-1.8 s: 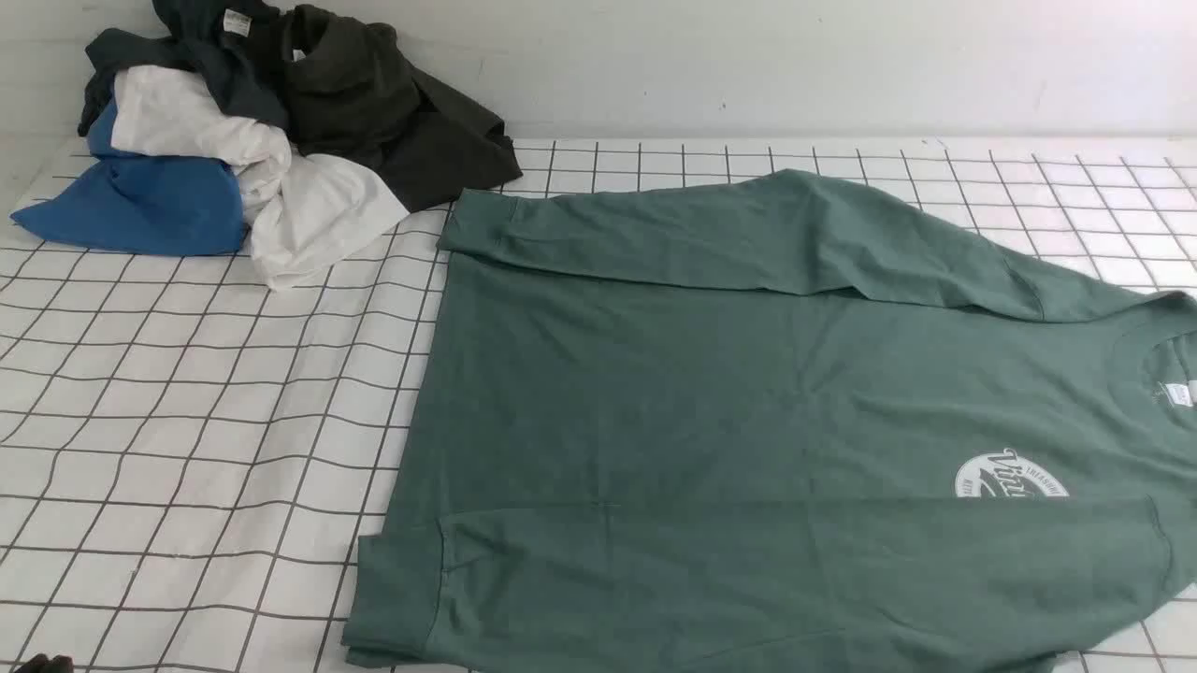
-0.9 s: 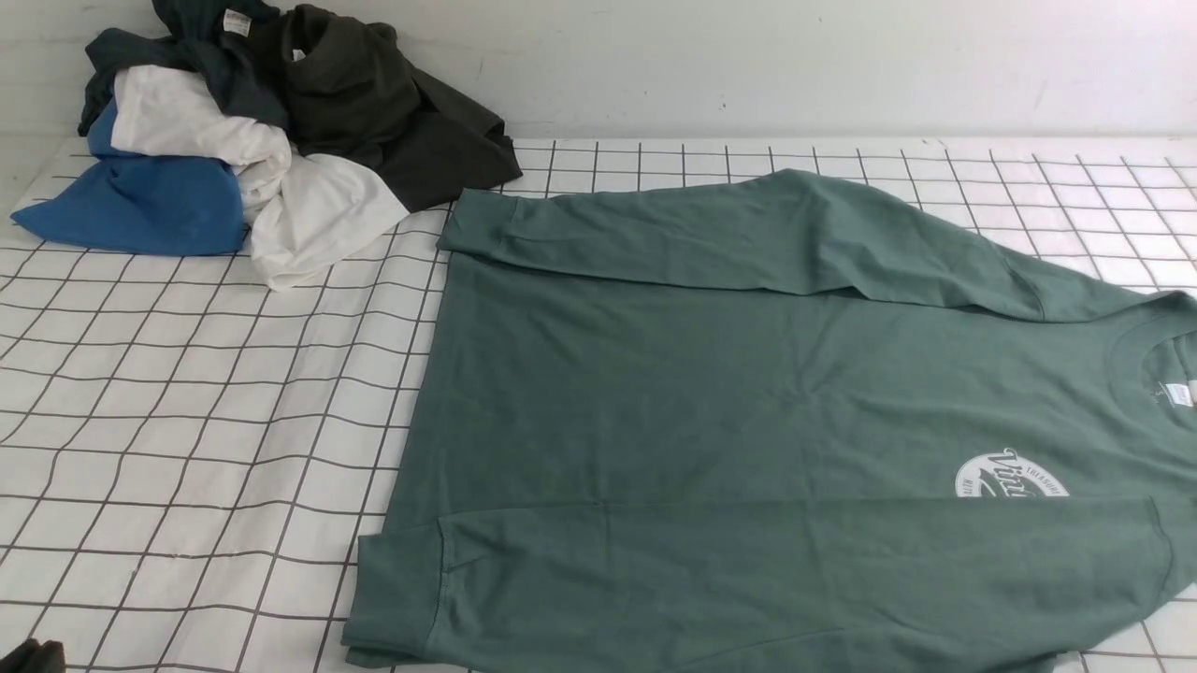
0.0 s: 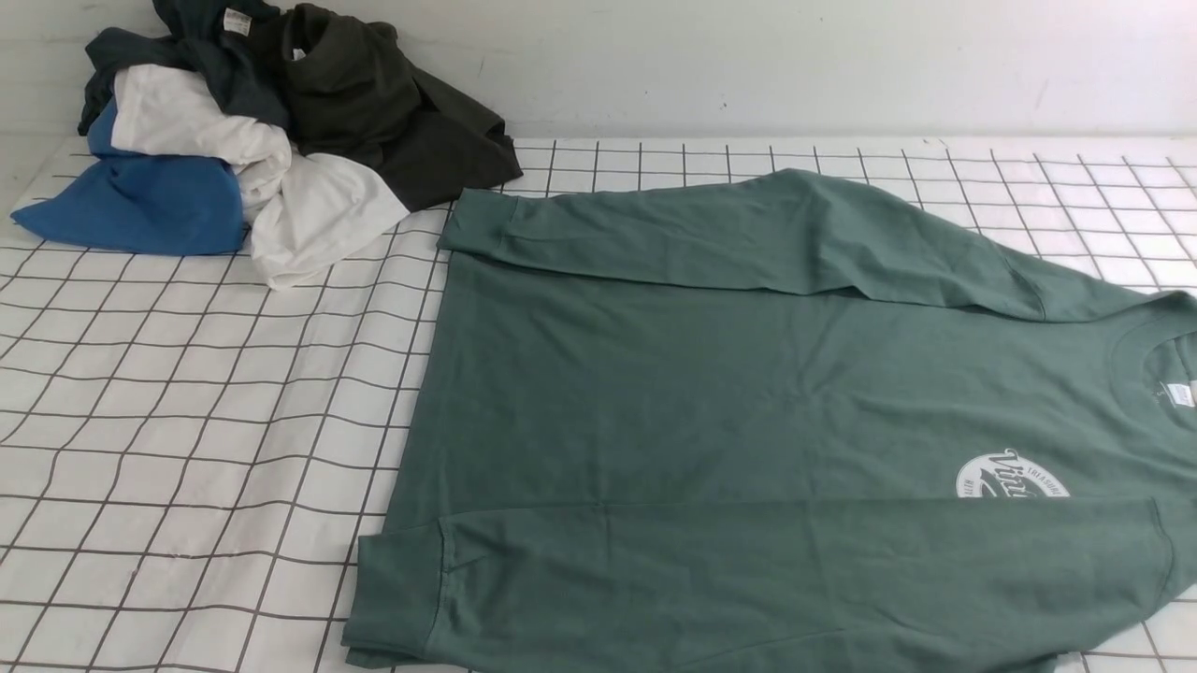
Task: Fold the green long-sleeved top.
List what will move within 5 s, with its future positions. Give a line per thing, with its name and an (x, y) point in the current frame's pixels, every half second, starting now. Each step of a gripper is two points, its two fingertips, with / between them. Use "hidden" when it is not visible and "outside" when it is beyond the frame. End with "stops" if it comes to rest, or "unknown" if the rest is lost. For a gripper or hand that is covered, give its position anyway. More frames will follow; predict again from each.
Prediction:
robot's left gripper: outside (114, 301)/(114, 301) (350, 536)/(366, 542) (376, 548)/(407, 552) (401, 418)/(401, 418) (359, 544)/(408, 557) (389, 555)/(401, 557) (381, 530)/(393, 533) (359, 560)/(395, 570) (339, 574)/(361, 582) (361, 535)/(365, 536)
robot's right gripper: outside outside (1016, 552)/(1016, 552) (938, 550)/(938, 550) (937, 544)/(937, 543) (936, 539)/(936, 538) stops

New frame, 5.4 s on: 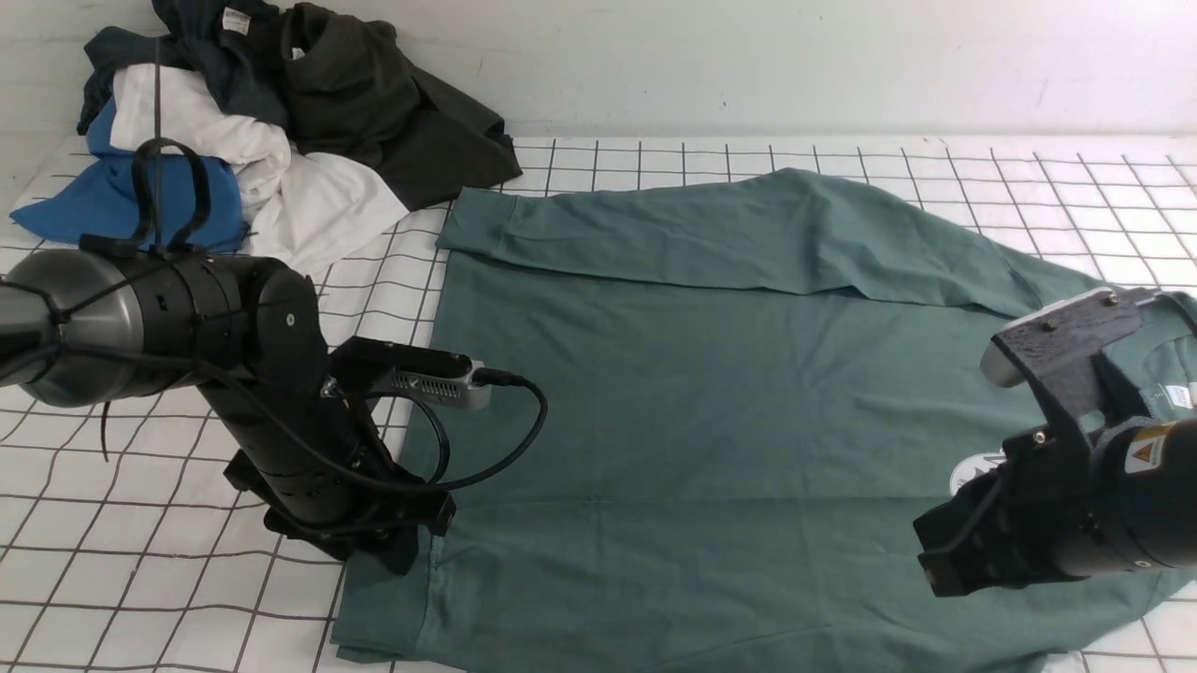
robot's left gripper: (358, 552)/(406, 564) (354, 547)/(393, 554) (372, 563)/(386, 565) (367, 516)/(373, 518) (359, 565)/(388, 570) (376, 544)/(379, 544) (442, 247)/(444, 248) (448, 270)/(457, 272) (458, 241)/(501, 240) (440, 242)/(484, 237) (479, 211)/(483, 211)
robot's right gripper: (930, 534)/(930, 534) (929, 534)/(929, 534) (926, 534)/(927, 533) (926, 533)/(926, 533) (925, 534)/(925, 534) (923, 534)/(923, 534) (926, 533)/(926, 533) (929, 523)/(929, 523) (908, 550)/(908, 550) stops

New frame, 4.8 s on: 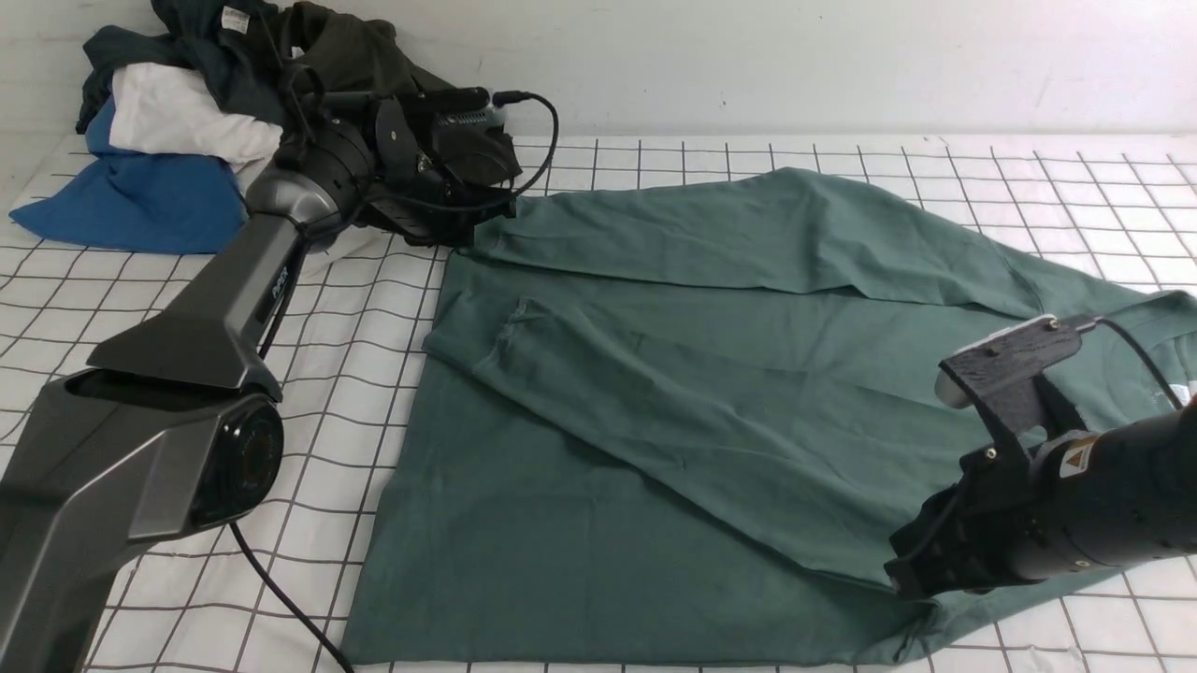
robot's left gripper: (470, 239)/(477, 239) (466, 157)/(471, 158) (458, 198)/(495, 204) (423, 223)/(464, 221) (442, 252)/(464, 240) (463, 184)/(465, 183) (560, 37)/(563, 36) (607, 28)/(610, 28) (600, 146)/(604, 148) (459, 330)/(463, 332) (453, 377)/(500, 403)
robot's right gripper: (906, 549)/(906, 549) (908, 547)/(908, 547) (907, 548)/(907, 548) (906, 555)/(906, 555) (906, 553)/(906, 553) (906, 553)/(906, 553) (943, 551)/(943, 551) (978, 506)/(978, 506) (978, 511)/(978, 511) (978, 496)/(978, 496) (986, 510)/(986, 510)

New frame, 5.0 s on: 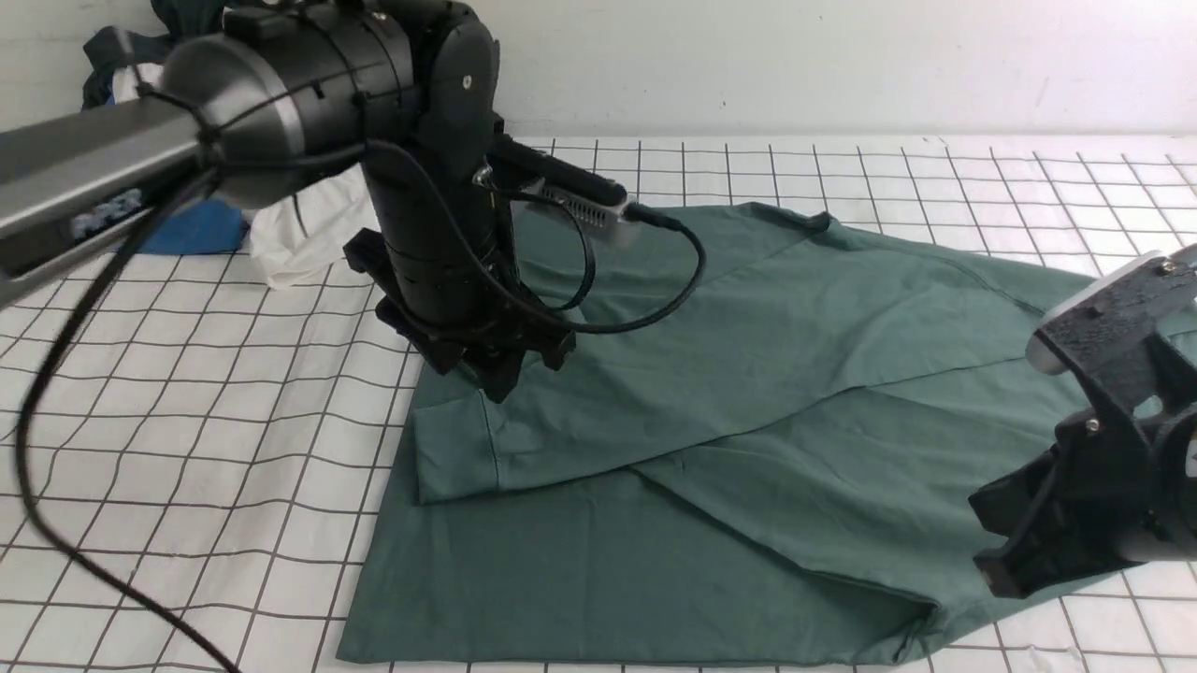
green long-sleeved top: (750, 437) (750, 437) (758, 428) (773, 409) (776, 410) (778, 411) (774, 397) (761, 356) (757, 319) (763, 311) (763, 310)
robot's left gripper: (454, 372)/(499, 396) (362, 634)/outside (378, 598)/(378, 599) (327, 504)/(328, 504) (332, 515)/(332, 515) (350, 502)/(350, 502) (350, 505)/(350, 505) (367, 435)/(367, 435) (401, 137)/(401, 137) (403, 154)/(436, 163) (470, 255)/(485, 258)
robot's right gripper: (986, 508)/(986, 508) (950, 532)/(950, 532) (986, 543)/(986, 543) (1154, 645)/(1164, 587) (1087, 578)/(1089, 572) (1107, 606)/(1118, 585) (1076, 584)/(1087, 563) (1172, 504)/(1173, 503) (1071, 245)/(1071, 245) (1015, 232)/(1037, 219) (1084, 367)/(1084, 367)

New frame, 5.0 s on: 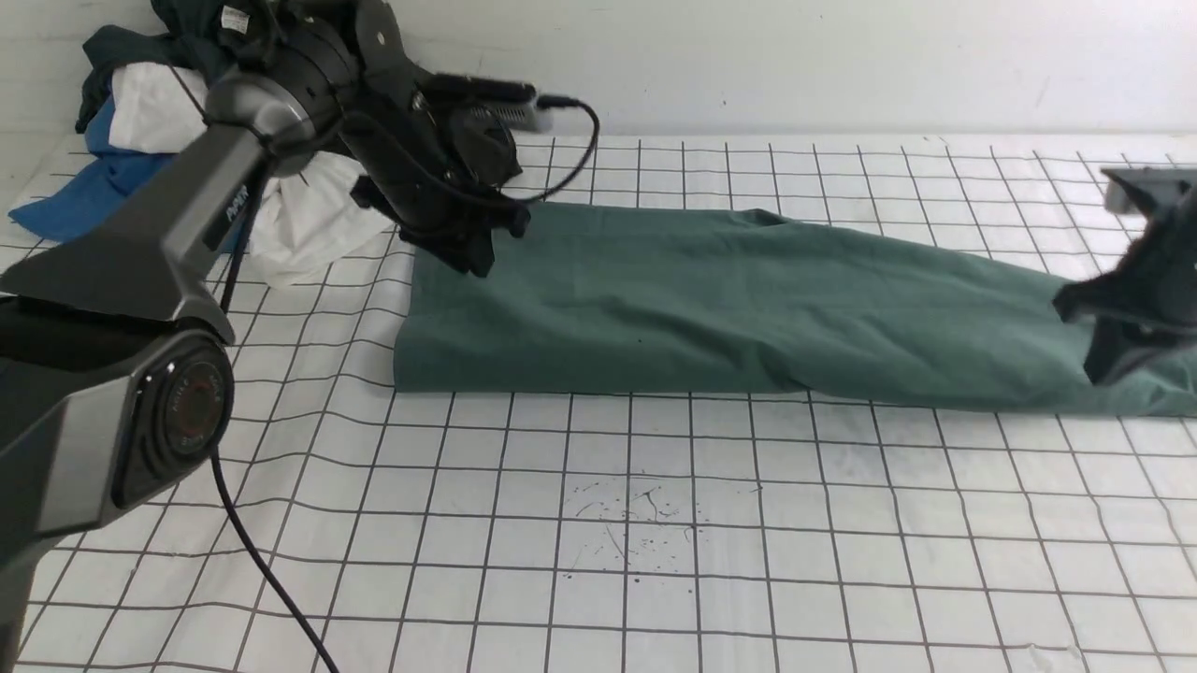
green long-sleeved top: (763, 310) (763, 310) (763, 310) (799, 310) (769, 314) (721, 318) (711, 316) stops
robot's left gripper: (476, 269)/(488, 272) (413, 236)/(415, 237) outside (42, 267)/(47, 269) outside (23, 508)/(28, 509) (37, 514)/(42, 515) (22, 455)/(27, 456) outside outside outside
robot's right gripper: (1095, 384)/(1095, 384) outside (1161, 387)/outside outside (1112, 105)/(1116, 105) (561, 246)/(569, 245) (542, 192)/(577, 187) (537, 293)/(537, 293) outside (990, 400)/(990, 400) (997, 550)/(997, 550)

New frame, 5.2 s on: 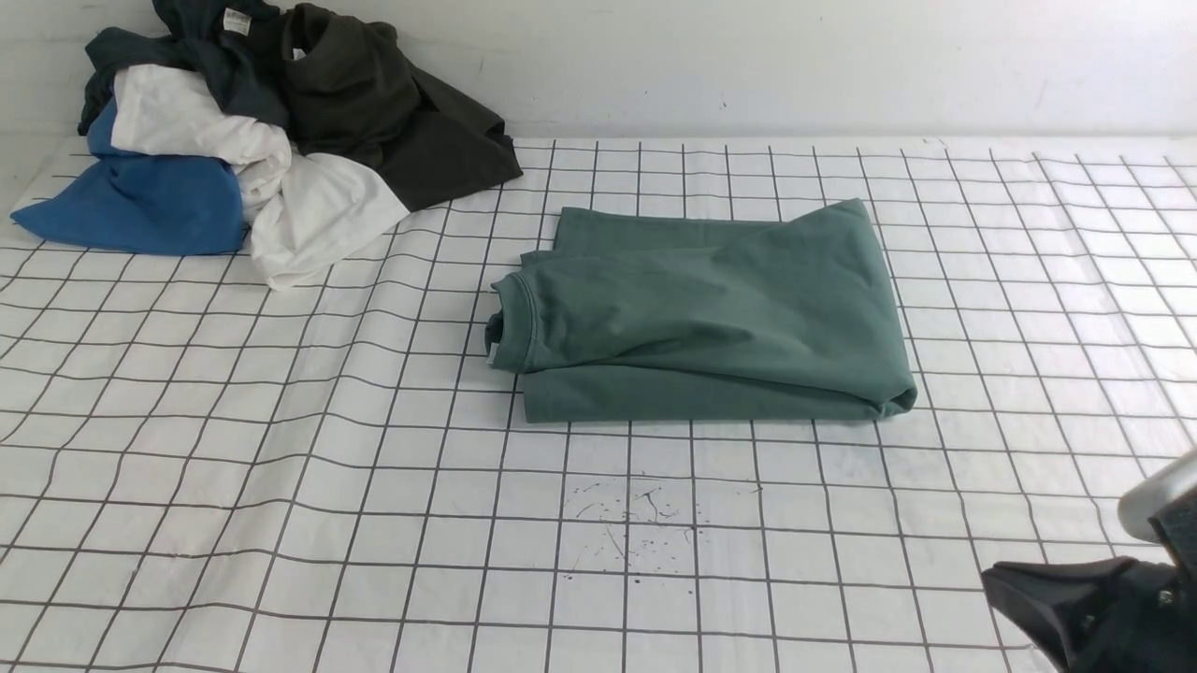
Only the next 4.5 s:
robot's left gripper: outside outside outside outside outside outside (24, 594)/(29, 595) outside stops
robot's right gripper: (1001, 579)/(1001, 579) (1057, 621)/(1057, 621) (1161, 643)/(1161, 643) outside outside stops

